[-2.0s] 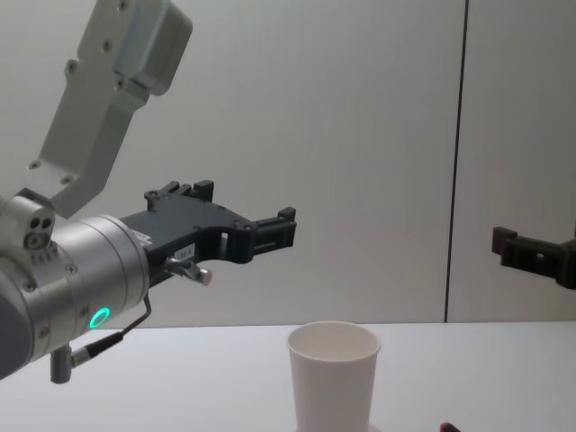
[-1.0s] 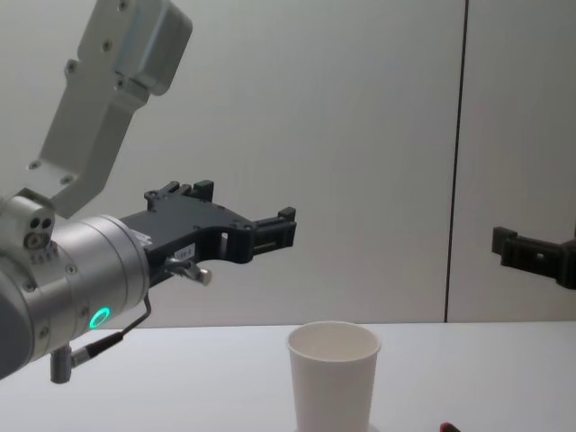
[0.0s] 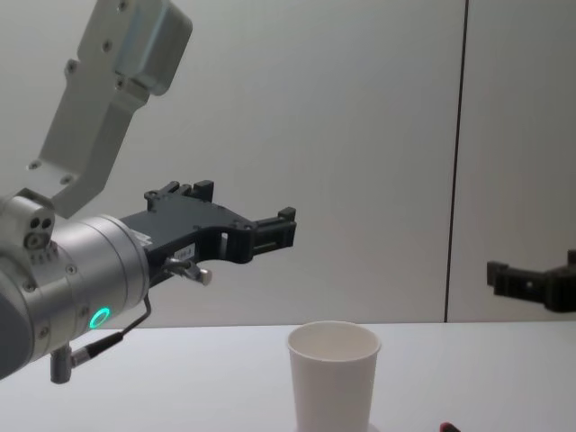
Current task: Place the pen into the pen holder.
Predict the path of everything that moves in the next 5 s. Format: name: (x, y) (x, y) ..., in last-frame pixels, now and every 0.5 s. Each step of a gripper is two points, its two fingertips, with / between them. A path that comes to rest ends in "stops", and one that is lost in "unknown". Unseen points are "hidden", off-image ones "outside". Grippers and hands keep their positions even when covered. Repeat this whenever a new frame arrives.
black marker with red ends: (450, 428) (450, 428) (450, 428) (450, 428) (450, 428) (453, 428) (469, 428) (485, 427) (491, 384) (473, 322) (438, 253)
right gripper: (493, 270)/(573, 257) (482, 327)/(561, 311) (472, 380)/(549, 363) (462, 418)/(534, 404) (464, 430)/(520, 430) outside outside (478, 417)/(496, 411) (472, 366)/(491, 358) (455, 302)/(473, 292) (427, 233)/(444, 223)

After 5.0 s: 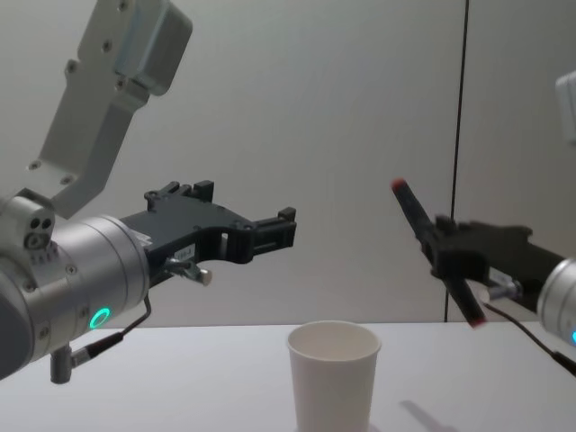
black marker with red ends: (438, 253) (394, 245) (349, 237) (327, 265) (320, 316) (312, 367) (318, 366) (325, 365) stops
right gripper: (427, 233)/(444, 223) (383, 226)/(401, 217) (340, 220)/(357, 210) (314, 226)/(340, 215) (299, 241)/(340, 227) (284, 257)/(339, 239) (316, 232)/(377, 222) (347, 208)/(414, 206) (419, 211)/(490, 213) (484, 234)/(562, 236) (513, 244)/(574, 245)

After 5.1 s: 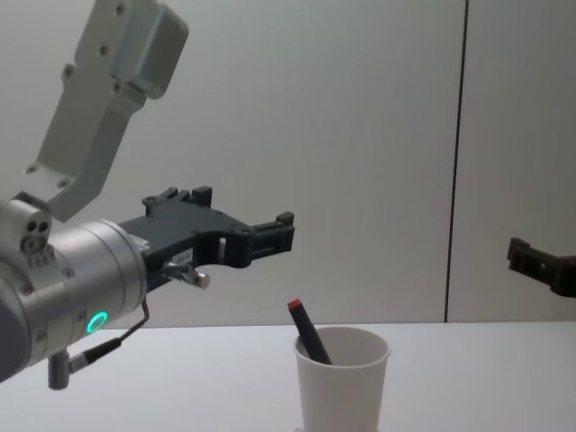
left gripper: (205, 192)/(287, 218) (199, 237)/(279, 254) (203, 305)/(281, 317) (211, 384)/(287, 397) outside outside outside outside outside outside (153, 397)/(167, 399)

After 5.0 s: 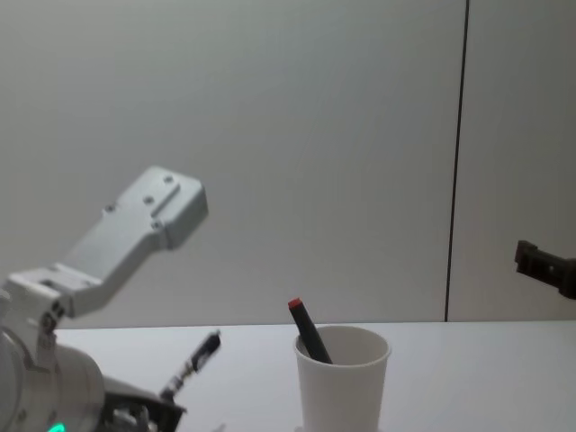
black and clear ballpoint pen: (181, 377) (170, 296) (194, 223) (258, 164) (324, 121) (354, 103) (364, 96) stops
left gripper: (155, 402)/(169, 405) (141, 320)/(158, 324) (163, 249)/(180, 253) (222, 195)/(240, 200) (285, 159)/(302, 167) (314, 144)/(332, 152) (323, 139)/(341, 147) stops
right gripper: (523, 247)/(574, 249) (523, 247)/(574, 249) (523, 247)/(574, 249) (523, 247)/(574, 249) (523, 247)/(574, 249) (521, 244)/(574, 246) (505, 206)/(574, 214) (487, 118)/(557, 139) (471, 37)/(522, 85) (432, 17)/(479, 71) (398, 11)/(440, 64)

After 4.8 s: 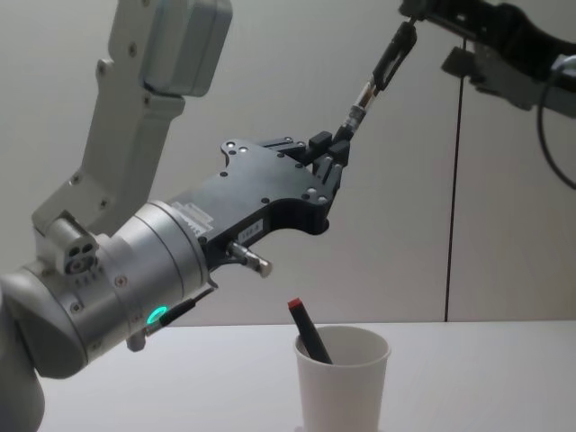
black and clear ballpoint pen: (367, 94) (367, 94) (367, 94) (368, 94) (370, 90) (373, 87) (382, 104) (395, 136) (405, 166) (398, 191) (391, 216)
left gripper: (326, 137)/(344, 145) (326, 137)/(344, 145) (326, 137)/(344, 145) (324, 136)/(346, 146) (316, 130)/(359, 153) (302, 124)/(374, 161) (296, 121)/(380, 165) stops
right gripper: (407, 4)/(451, 61) (380, 25)/(417, 71) (373, 44)/(396, 71) (378, 52)/(391, 65) (380, 45)/(394, 58) (384, 38)/(397, 51) (391, 56)/(405, 67) (401, 90)/(416, 97) (407, 122)/(423, 126) (399, 149)/(417, 150) (391, 175)/(410, 173)

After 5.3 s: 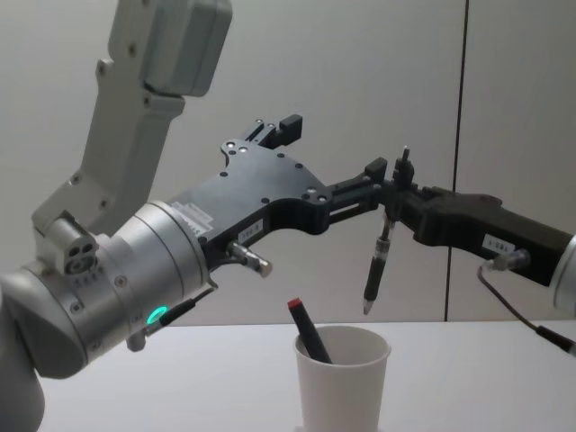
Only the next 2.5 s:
black and clear ballpoint pen: (387, 230) (390, 222) (385, 235) (381, 266) (349, 363) (340, 374)
right gripper: (386, 191)/(406, 187) (389, 185)/(409, 181) (382, 200)/(402, 193) (374, 227)/(397, 221) (360, 238)/(401, 224) (355, 241)/(413, 223)

